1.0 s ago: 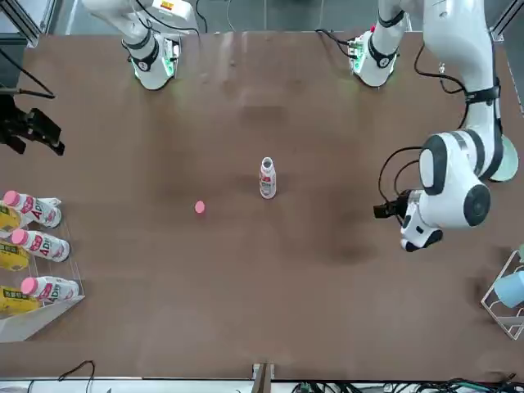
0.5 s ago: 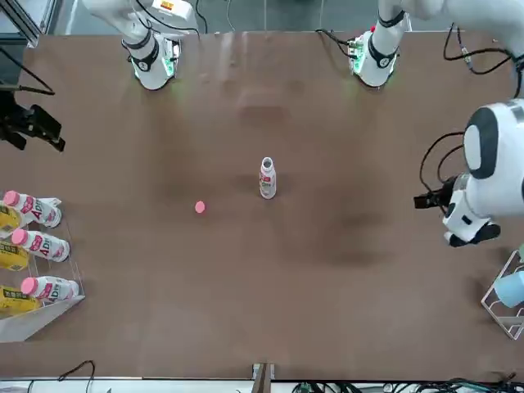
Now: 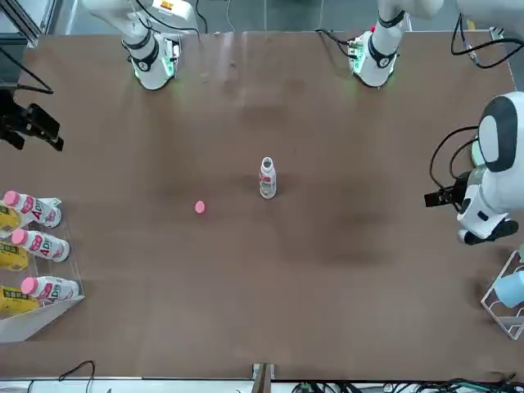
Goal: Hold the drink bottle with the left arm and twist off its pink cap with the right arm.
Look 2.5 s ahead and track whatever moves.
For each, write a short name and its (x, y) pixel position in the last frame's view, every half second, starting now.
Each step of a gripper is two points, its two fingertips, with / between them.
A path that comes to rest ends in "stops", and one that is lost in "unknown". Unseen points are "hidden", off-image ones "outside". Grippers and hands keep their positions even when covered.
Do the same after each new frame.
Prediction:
right gripper: (425, 196)/(427, 205) (445, 190)/(449, 200) (467, 171)/(465, 185) (467, 161)/(465, 176) (467, 151)/(466, 167) (468, 142)/(466, 160)

